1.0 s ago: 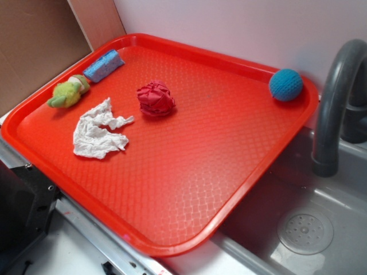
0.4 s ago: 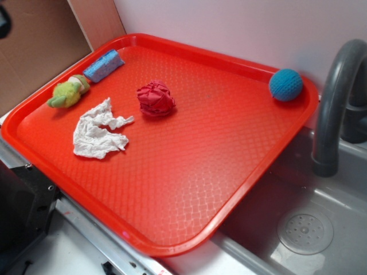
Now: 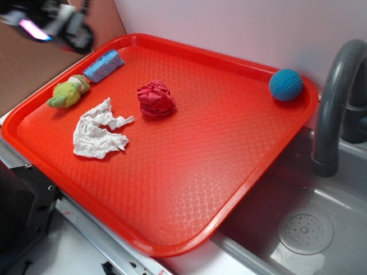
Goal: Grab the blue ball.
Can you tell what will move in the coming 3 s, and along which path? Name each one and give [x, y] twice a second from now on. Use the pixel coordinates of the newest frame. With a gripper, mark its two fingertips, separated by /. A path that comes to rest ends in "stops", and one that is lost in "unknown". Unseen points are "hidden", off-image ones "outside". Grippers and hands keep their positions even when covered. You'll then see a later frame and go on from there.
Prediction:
blue crocheted ball: [286, 85] [286, 85] [286, 85] [287, 88] [274, 83] [222, 58] [150, 29]
robot's right gripper: [57, 33]/[89, 39] [166, 57]/[202, 60] [237, 65]/[277, 71] [269, 72]/[310, 82] [279, 78]/[304, 84] [228, 48]/[247, 51] [109, 15]/[124, 14]

